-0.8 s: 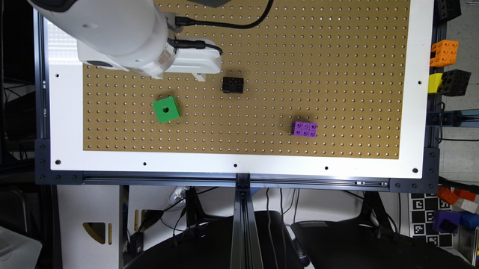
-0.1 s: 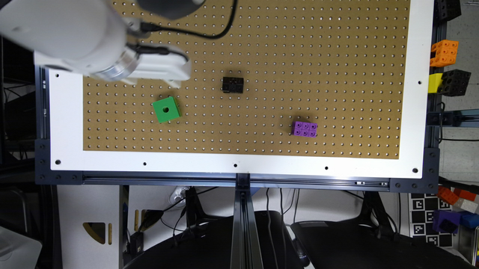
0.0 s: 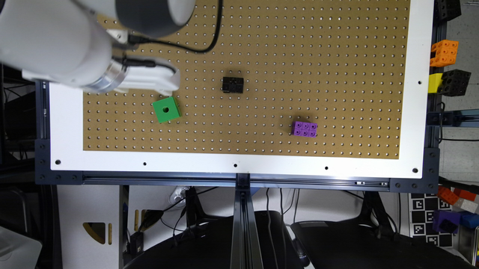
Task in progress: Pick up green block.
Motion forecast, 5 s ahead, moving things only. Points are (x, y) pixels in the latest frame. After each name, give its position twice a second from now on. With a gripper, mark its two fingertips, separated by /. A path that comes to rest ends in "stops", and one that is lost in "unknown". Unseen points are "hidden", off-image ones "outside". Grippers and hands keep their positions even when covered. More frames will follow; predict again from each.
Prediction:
robot gripper: (123, 92)/(168, 95) (124, 102)/(166, 104) (134, 103)/(173, 105) (140, 103)/(177, 105) (145, 104)/(181, 105) (150, 104)/(185, 105) (154, 105)/(186, 106) (156, 107)/(184, 108) (159, 110)/(181, 111) stops

